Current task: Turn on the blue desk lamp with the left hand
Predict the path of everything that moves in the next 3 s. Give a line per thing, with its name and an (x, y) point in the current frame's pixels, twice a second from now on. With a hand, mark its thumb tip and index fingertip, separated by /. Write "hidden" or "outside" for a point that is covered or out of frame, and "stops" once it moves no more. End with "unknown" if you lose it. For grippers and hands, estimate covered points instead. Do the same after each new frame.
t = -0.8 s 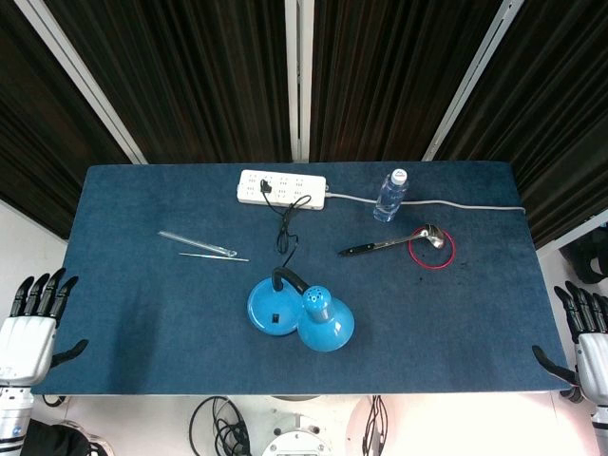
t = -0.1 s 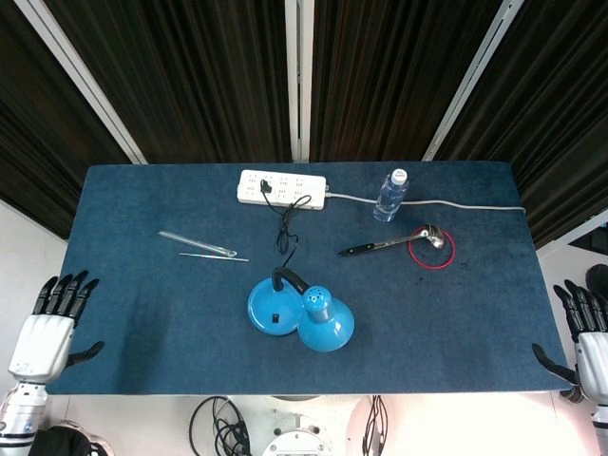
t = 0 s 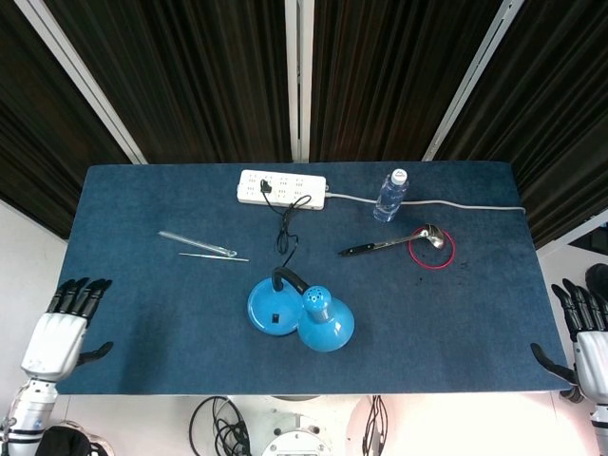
left robot hand: (112, 343)/(111, 281) (178, 360)/(206, 318) (219, 356)/(251, 318) (245, 353)/(277, 317) (245, 355)/(277, 318) (239, 350)/(270, 312) (152, 321)/(162, 279)
right robot hand: (531, 344)/(552, 285) (536, 345)/(557, 287) (541, 345)/(564, 286) (547, 344)/(572, 286) stops

